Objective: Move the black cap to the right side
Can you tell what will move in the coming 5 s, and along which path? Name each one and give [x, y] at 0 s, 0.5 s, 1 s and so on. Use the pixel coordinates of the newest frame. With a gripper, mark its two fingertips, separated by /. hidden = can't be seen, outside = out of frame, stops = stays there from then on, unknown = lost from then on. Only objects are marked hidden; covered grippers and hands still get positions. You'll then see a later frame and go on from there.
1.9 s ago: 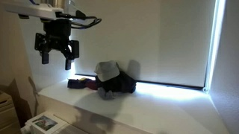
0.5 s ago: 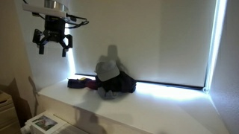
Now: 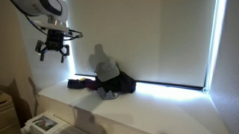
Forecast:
gripper: [62, 62]/[44, 61] [65, 58]/[51, 57] [67, 61]/[56, 61] [70, 61]/[63, 58] [74, 70]/[70, 65] [73, 71]/[70, 66] [71, 70]/[68, 64] [70, 76]/[69, 69] [70, 77]/[70, 71] [70, 80]/[70, 74] [70, 84]/[70, 78]

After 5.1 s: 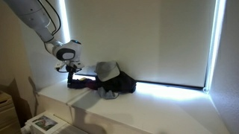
black cap with yellow logo: [79, 83] [79, 83] [79, 83] [79, 83] [79, 83] [79, 83] [79, 83] [77, 79] [76, 75] [74, 65] [80, 52]
dark red cap: [93, 85] [93, 85] [93, 85] [93, 85] [93, 85] [93, 85] [93, 85] [93, 82] [92, 80] [92, 84] [92, 86]
gripper: [70, 86]/[70, 79] [70, 85]/[71, 79] [77, 81]/[76, 75] [76, 82]/[76, 76] [76, 84]/[76, 77] [75, 87]/[75, 81] [75, 87]/[75, 82] [76, 85]/[76, 85] [78, 76]/[78, 76] [72, 55]/[72, 54] [74, 40]/[74, 40]

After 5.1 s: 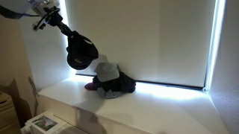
black cap with yellow logo: [81, 51] [89, 51] [94, 41] [80, 52] [76, 37] [73, 22] [84, 14] [110, 12] [123, 22] [133, 27] [156, 28]
gripper: [76, 39]/[76, 39] [80, 36]/[80, 36] [88, 17]/[88, 16] [73, 35]/[73, 34] [56, 18]/[56, 17] outside outside outside outside [125, 6]/[125, 6] [146, 0]/[146, 0]

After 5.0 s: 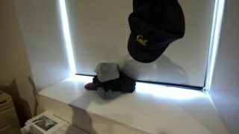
black cap with yellow logo: [156, 28] [155, 35] [153, 45] [156, 42] [173, 29] [189, 17] [184, 21] [177, 26] [175, 29] [174, 31] [173, 33]
gripper: [146, 0]/[146, 0] [145, 15]/[145, 14] [147, 25]/[147, 24] [150, 21]/[150, 21] outside outside [170, 6]/[170, 5] [171, 4]/[171, 3] [171, 6]/[171, 3] [170, 7]/[170, 2] [169, 9]/outside

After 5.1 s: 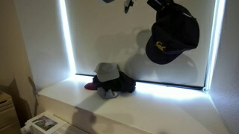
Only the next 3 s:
black cap with yellow logo: [173, 33] [163, 44] [161, 47] [171, 31] [180, 16] [188, 6] [165, 83]
gripper: [168, 9]/outside [158, 24]/[160, 12] [157, 25]/[159, 14] outside outside outside [172, 12]/[174, 10]

